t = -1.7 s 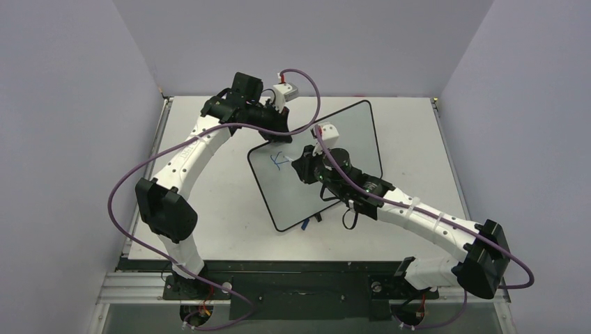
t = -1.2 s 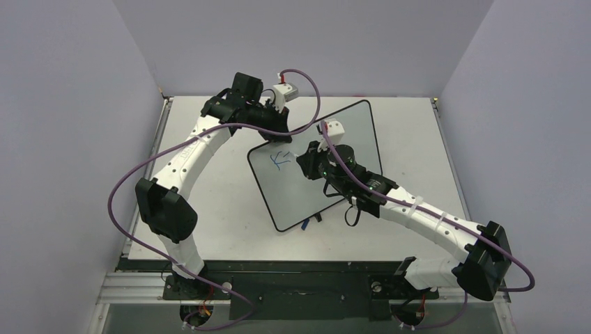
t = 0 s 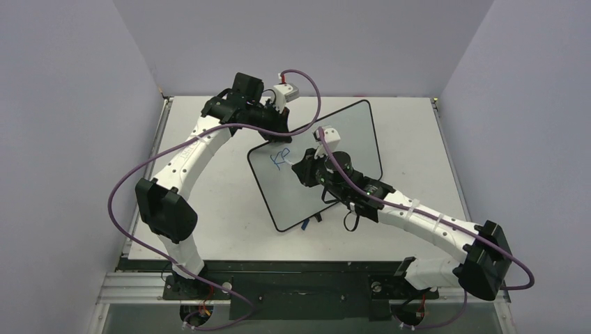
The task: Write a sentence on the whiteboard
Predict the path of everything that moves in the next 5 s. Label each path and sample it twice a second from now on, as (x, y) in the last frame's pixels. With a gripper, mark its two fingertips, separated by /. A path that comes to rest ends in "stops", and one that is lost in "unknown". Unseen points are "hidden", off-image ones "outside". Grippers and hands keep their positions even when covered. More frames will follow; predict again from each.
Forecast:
white marker pen: (295, 166) (307, 161) (306, 157) (304, 155) (305, 155) (306, 154) (304, 153) (304, 153) (305, 161) (309, 161) (312, 157)
robot's right gripper: (294, 166)/(297, 165) (306, 164)/(310, 164) (305, 155)/(308, 154) (304, 155)/(307, 155) (305, 155)/(308, 155) (307, 154)/(310, 153) (305, 153)/(308, 152) (303, 153)/(306, 153) (304, 162)/(307, 161) (309, 161)/(313, 161) (313, 150)/(317, 150)

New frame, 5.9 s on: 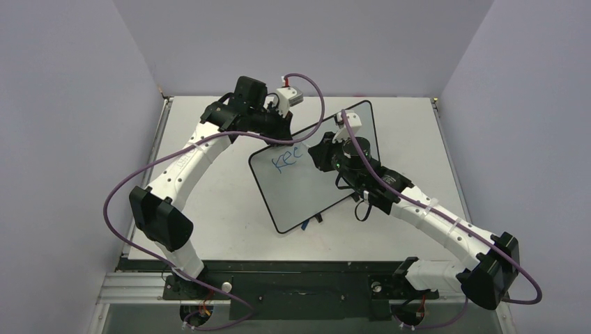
white marker pen: (310, 149) (313, 158) (315, 160) (313, 152) (309, 148) (310, 148) (313, 149) (315, 153) (316, 154) (321, 156) (331, 155)
robot's right gripper: (311, 149)/(314, 148) (312, 154)/(315, 154) (317, 166)/(320, 166) (313, 146)/(316, 146) (309, 147)/(312, 147) (310, 147)/(313, 147) (314, 148)/(317, 148) (315, 153)/(319, 153) (314, 158)/(317, 157) (320, 156)/(323, 155) (330, 156)/(333, 155)

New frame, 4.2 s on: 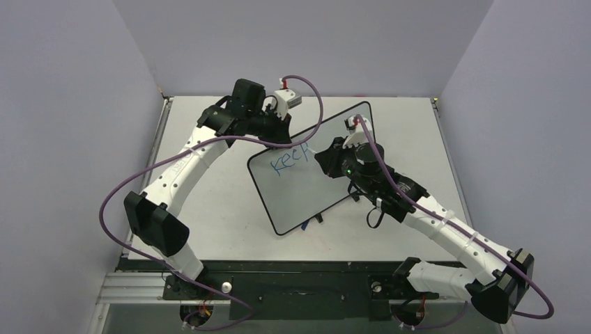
white marker pen: (317, 154) (324, 157) (336, 154) (335, 153) (333, 136) (327, 135) (326, 139) (327, 139) (328, 135) (328, 135) (331, 146)
robot's right gripper: (316, 155)/(320, 154) (323, 157)/(326, 156) (335, 155)/(339, 154) (335, 153)/(338, 153) (333, 135)/(336, 135) (325, 135)/(329, 135) (324, 141)/(327, 141) (328, 144)/(331, 143) (327, 135)/(331, 135) (327, 134)/(330, 134) (330, 147)/(333, 147)

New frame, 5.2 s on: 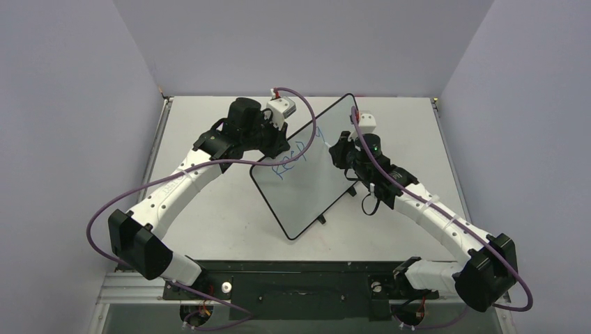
white marker pen: (331, 149) (324, 148) (328, 142) (339, 137) (346, 133) (343, 133) (337, 132) (335, 131) (337, 135) (338, 136) (337, 131)
robot's right gripper: (330, 150)/(333, 150) (323, 148)/(326, 148) (328, 143)/(331, 142) (340, 136)/(343, 136) (347, 134)/(350, 135) (343, 132)/(346, 132) (336, 133)/(339, 133) (335, 131)/(338, 132) (335, 137)/(338, 137) (338, 140)/(341, 140) (337, 131)/(340, 131)

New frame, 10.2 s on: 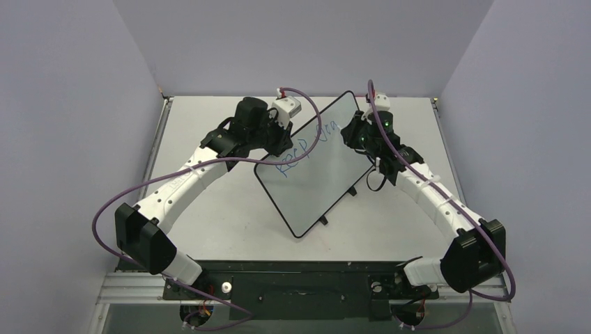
white marker pen: (343, 130) (344, 119) (340, 117) (340, 122) (342, 131) (347, 127) (349, 122) (356, 112) (350, 112) (346, 114) (343, 116)
robot's right gripper: (343, 131)/(346, 132) (343, 120)/(346, 120) (340, 117)/(343, 118) (339, 122)/(342, 123) (341, 132)/(344, 132) (346, 127)/(349, 127) (350, 122)/(353, 122) (354, 112)/(357, 113) (350, 112)/(352, 113) (347, 113)/(350, 114) (341, 116)/(344, 117)

